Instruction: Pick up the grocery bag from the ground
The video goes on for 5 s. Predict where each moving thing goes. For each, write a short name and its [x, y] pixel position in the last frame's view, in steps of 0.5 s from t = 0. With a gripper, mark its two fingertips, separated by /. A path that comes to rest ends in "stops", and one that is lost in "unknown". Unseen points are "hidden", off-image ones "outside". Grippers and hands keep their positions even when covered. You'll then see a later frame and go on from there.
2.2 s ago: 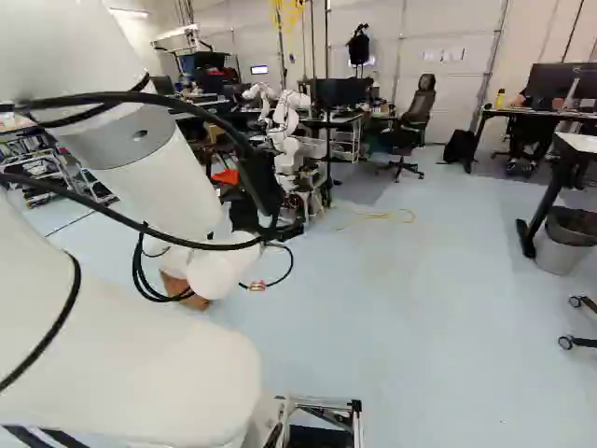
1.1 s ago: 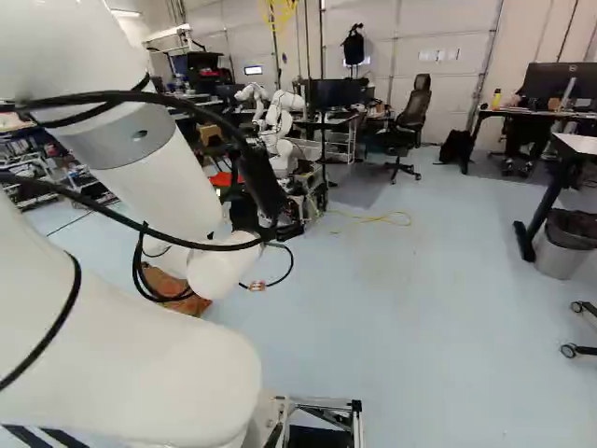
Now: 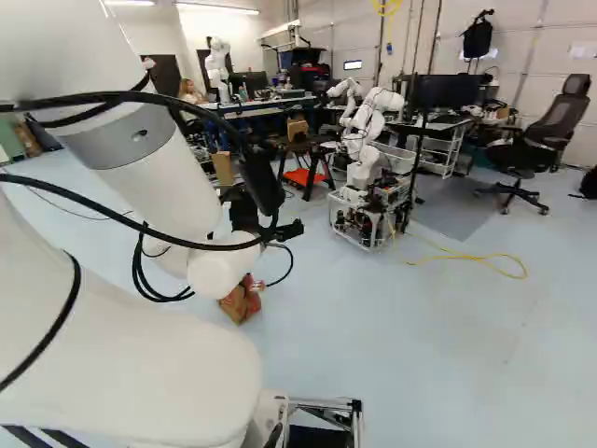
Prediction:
brown paper grocery bag: [231, 288] [253, 297] [275, 306] [297, 315] [295, 326] [294, 337] stops
black two-finger gripper: [240, 227]/[300, 226] [240, 227]/[300, 226] [240, 227]/[300, 226] [240, 227]/[300, 226] [242, 225]/[301, 224] [244, 223]/[302, 221] [249, 232]/[302, 231] [254, 250]/[302, 247] [258, 266]/[302, 263] [261, 279]/[302, 275] [263, 291]/[303, 286]

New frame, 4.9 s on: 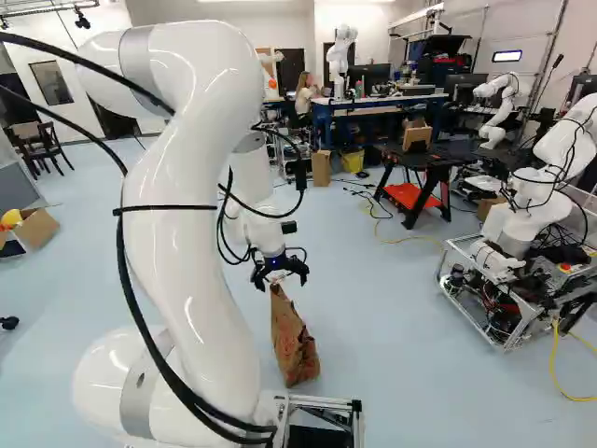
black two-finger gripper: [263, 290]/[303, 285] [265, 295]/[303, 289] [266, 300]/[303, 294] [267, 305]/[303, 298] [268, 310]/[302, 301] [269, 315]/[303, 305] [270, 319]/[303, 311] [271, 325]/[304, 316] [272, 329]/[304, 321] [278, 332]/[299, 325] [285, 328]/[290, 326]

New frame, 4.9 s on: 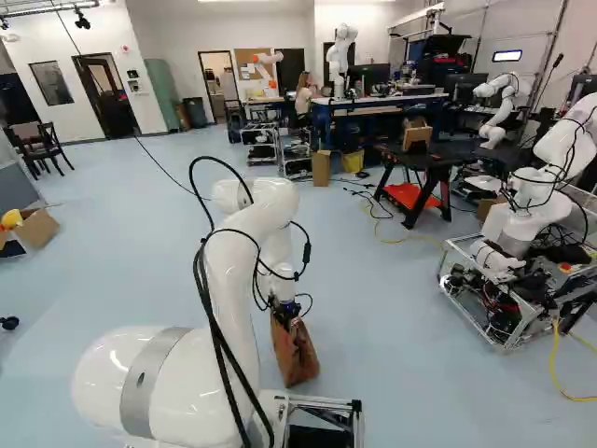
brown paper grocery bag: [294, 340] [293, 336] [293, 332] [292, 329] [290, 324] [290, 318] [289, 311] [289, 304] [288, 298] [287, 291] [287, 284]
black two-finger gripper: [285, 329]/[290, 328] [284, 324]/[289, 322] [283, 318]/[288, 317] [282, 314]/[287, 312] [282, 308]/[286, 306] [282, 302]/[287, 300] [283, 296]/[287, 294] [282, 290]/[287, 288] [282, 284]/[286, 282] [281, 278]/[286, 276] [280, 273]/[285, 271]

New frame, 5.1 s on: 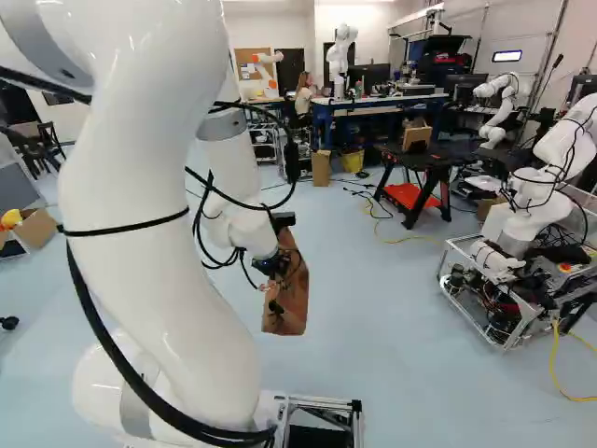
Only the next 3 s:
brown paper grocery bag: [286, 283] [286, 278] [285, 271] [285, 256] [284, 240] [283, 230] [282, 222]
black two-finger gripper: [280, 272]/[285, 270] [279, 267]/[284, 266] [279, 262]/[284, 260] [278, 250]/[283, 248] [276, 238]/[280, 236] [274, 230]/[278, 228] [271, 226]/[275, 224]

